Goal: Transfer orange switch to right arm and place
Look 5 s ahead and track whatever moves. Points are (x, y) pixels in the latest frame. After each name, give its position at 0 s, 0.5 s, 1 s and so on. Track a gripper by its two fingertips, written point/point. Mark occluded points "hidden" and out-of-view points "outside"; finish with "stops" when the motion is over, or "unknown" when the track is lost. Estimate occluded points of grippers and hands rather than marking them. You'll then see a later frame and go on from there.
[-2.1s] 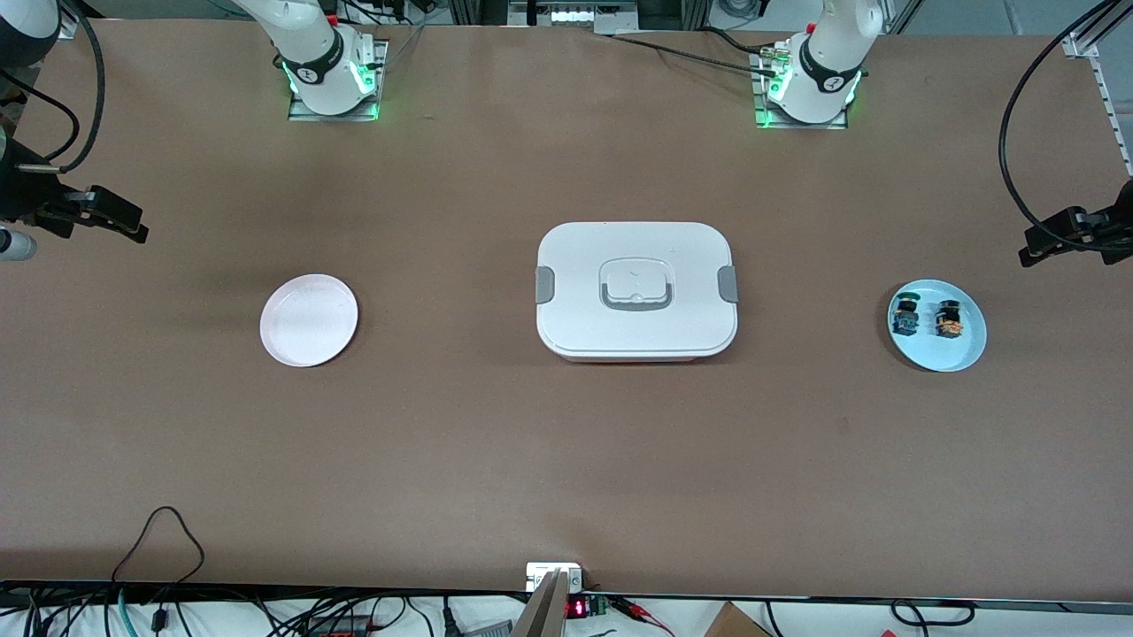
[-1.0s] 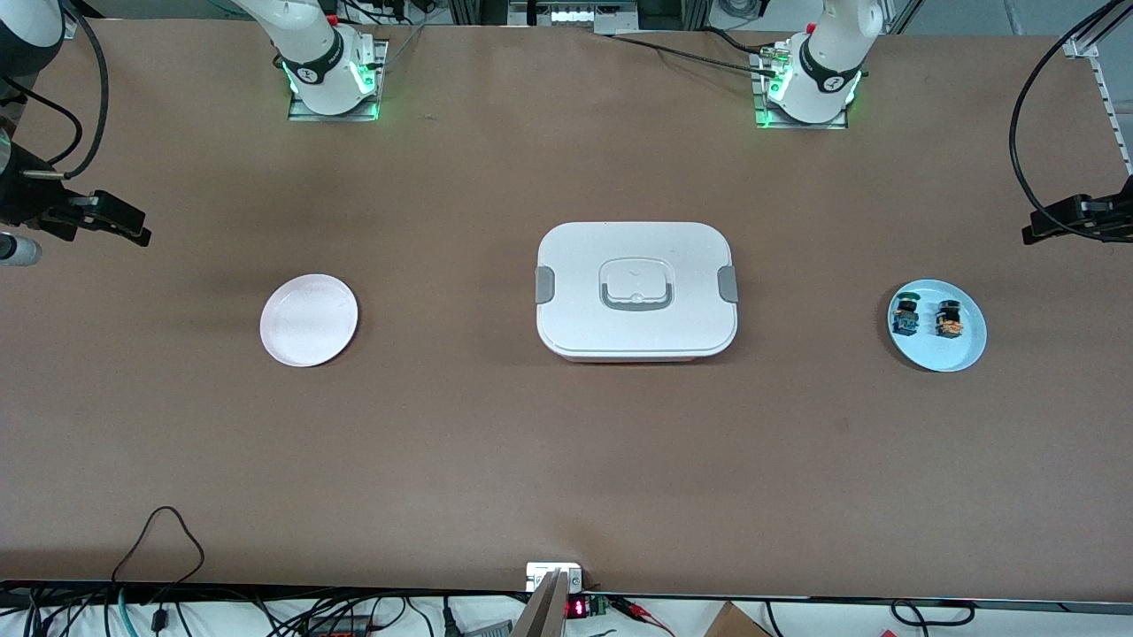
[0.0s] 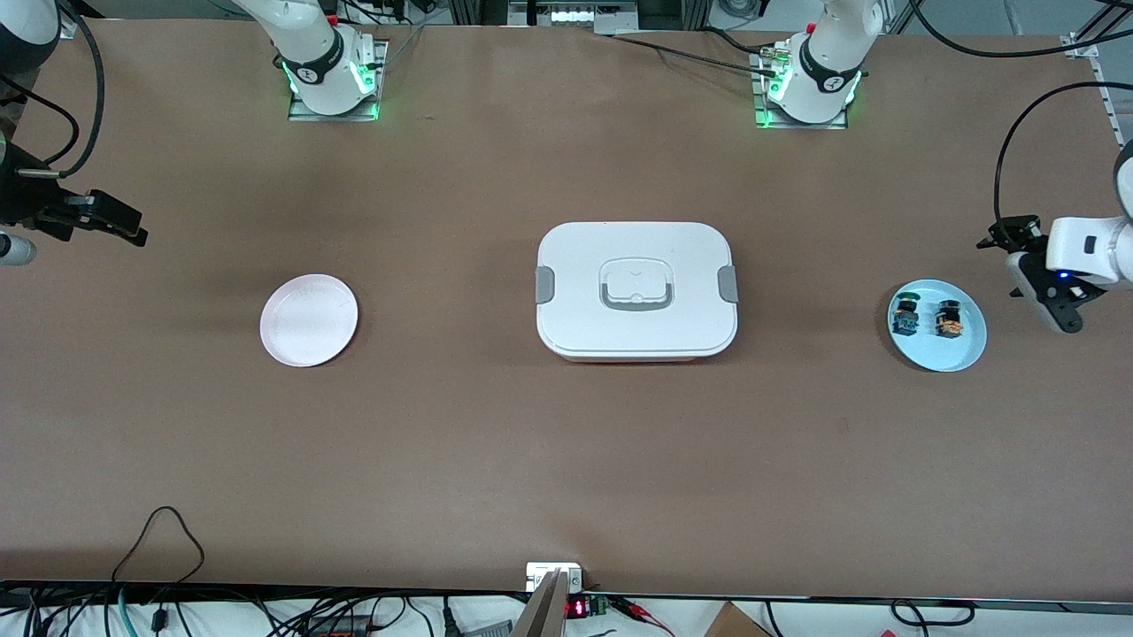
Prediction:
orange and black switch: (949, 318) (949, 318) (949, 318) (949, 318) (949, 318) (949, 318) (949, 319) (949, 320) (962, 327) (979, 336) (887, 309)
robot's left gripper: (981, 247)/(1010, 292) (969, 276)/(975, 325) (964, 298)/(957, 341) (970, 292)/(964, 334) (971, 294)/(967, 337) (967, 297)/(961, 339) (959, 298)/(952, 339) (954, 305)/(949, 342) (960, 314)/(956, 345) (983, 321)/(976, 355) (917, 309)/(910, 347)

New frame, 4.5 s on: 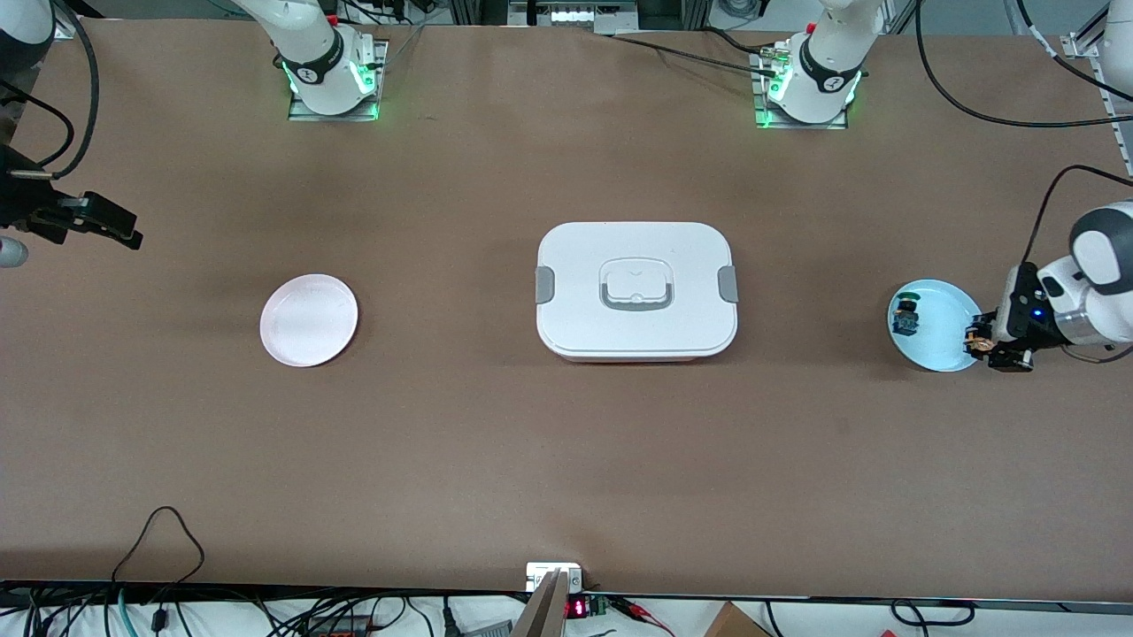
orange and black switch: (979, 336) (887, 309) (794, 281) (704, 253) (665, 224) (653, 213) stops
robot's left gripper: (983, 322)/(976, 355) (917, 309)/(909, 347) (783, 268)/(772, 313) (701, 223)/(688, 275) (653, 195)/(645, 248) (650, 181)/(642, 233) stops
robot's right gripper: (67, 237)/(135, 243) (63, 234)/(133, 239) (72, 229)/(140, 234) (138, 218)/(189, 216) (239, 181)/(262, 164) (305, 192)/(296, 176) (401, 198)/(389, 188) (467, 208)/(455, 204) (559, 204)/(557, 204) (605, 203)/(605, 204) (625, 215)/(628, 215)

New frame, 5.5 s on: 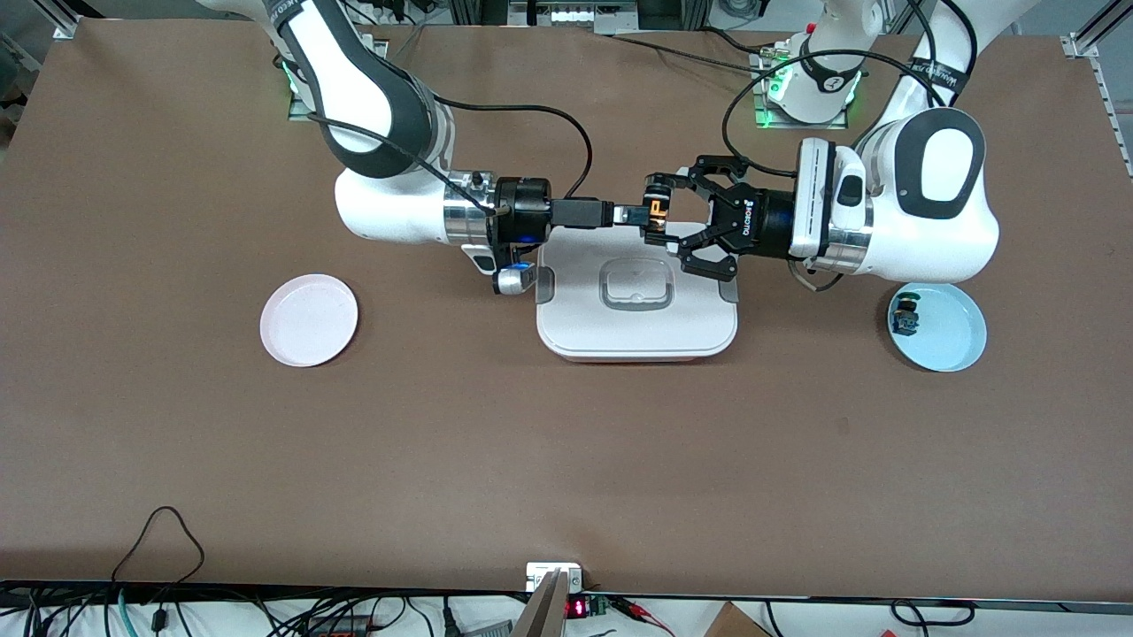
orange and black switch: (655, 209) (655, 209) (655, 209) (655, 209) (655, 209) (640, 217) (551, 237) (376, 255) (322, 257) (279, 270) (266, 281)
robot's left gripper: (653, 183)/(646, 235) (653, 183)/(645, 235) (651, 183)/(644, 235) (652, 182)/(644, 235) (680, 180)/(672, 242) (772, 207)/(771, 279) (930, 255)/(935, 324) (917, 262)/(915, 334) (942, 287)/(978, 356) (1019, 296)/(1084, 345) (1029, 286)/(1099, 317)
robot's right gripper: (645, 214)/(650, 215) (649, 217)/(655, 217) (660, 211)/(667, 209) (670, 212)/(673, 211) (672, 212)/(676, 211) (660, 224)/(662, 223) (564, 245)/(566, 241) (390, 261)/(394, 255) (325, 262)/(340, 255) (267, 284)/(286, 273) (260, 304)/(273, 284)

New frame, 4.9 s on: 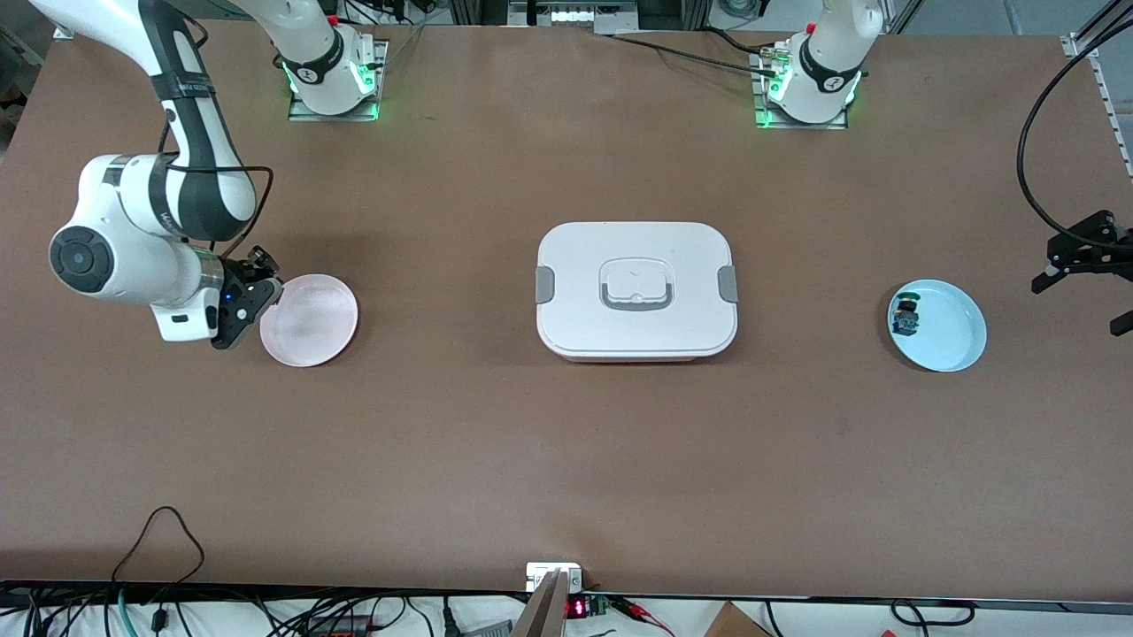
orange and black switch: (264, 280) (274, 286) (285, 296) (297, 305) (306, 314) stops
robot's left gripper: (1034, 290)/(1107, 328) (1000, 271)/(1069, 272) (947, 259)/(1019, 246) (957, 254)/(1030, 241) (983, 252)/(1051, 245) (970, 227)/(1039, 225) (970, 227)/(1038, 224) (963, 222)/(1031, 221) (950, 221)/(1019, 221) (949, 218)/(1017, 218) (933, 206)/(1002, 209)
robot's right gripper: (259, 300)/(274, 282) (264, 310)/(273, 289) (284, 317)/(292, 296) (294, 319)/(302, 299) (302, 326)/(309, 306) (296, 335)/(310, 301) (267, 333)/(291, 290) (210, 315)/(253, 278) (186, 282)/(241, 268) (121, 252)/(185, 249) (56, 241)/(123, 245)

